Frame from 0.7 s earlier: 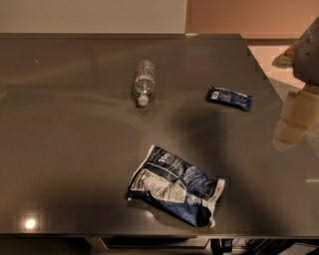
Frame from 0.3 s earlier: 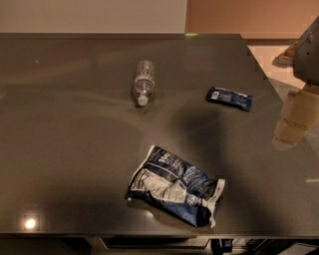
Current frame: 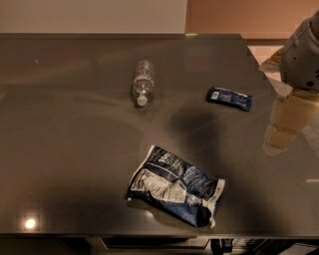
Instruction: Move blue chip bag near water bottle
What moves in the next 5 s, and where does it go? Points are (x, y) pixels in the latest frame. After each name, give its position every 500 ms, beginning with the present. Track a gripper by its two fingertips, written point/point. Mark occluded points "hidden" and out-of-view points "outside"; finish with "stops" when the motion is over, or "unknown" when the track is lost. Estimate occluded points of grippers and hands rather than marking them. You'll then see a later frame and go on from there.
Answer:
blue chip bag: (175, 186) (175, 186) (175, 186) (175, 186) (175, 186) (176, 186) (176, 185) (179, 170) (177, 147) (172, 124) (169, 111)
robot gripper: (272, 152)/(260, 68) (248, 168)/(232, 82) (225, 191)/(204, 104) (205, 214)/(182, 126) (194, 230)/(174, 141) (189, 219)/(176, 152) (184, 207)/(178, 163) (186, 182)/(182, 154) (183, 153)/(180, 134) (178, 129)/(176, 113) (174, 115)/(173, 101)

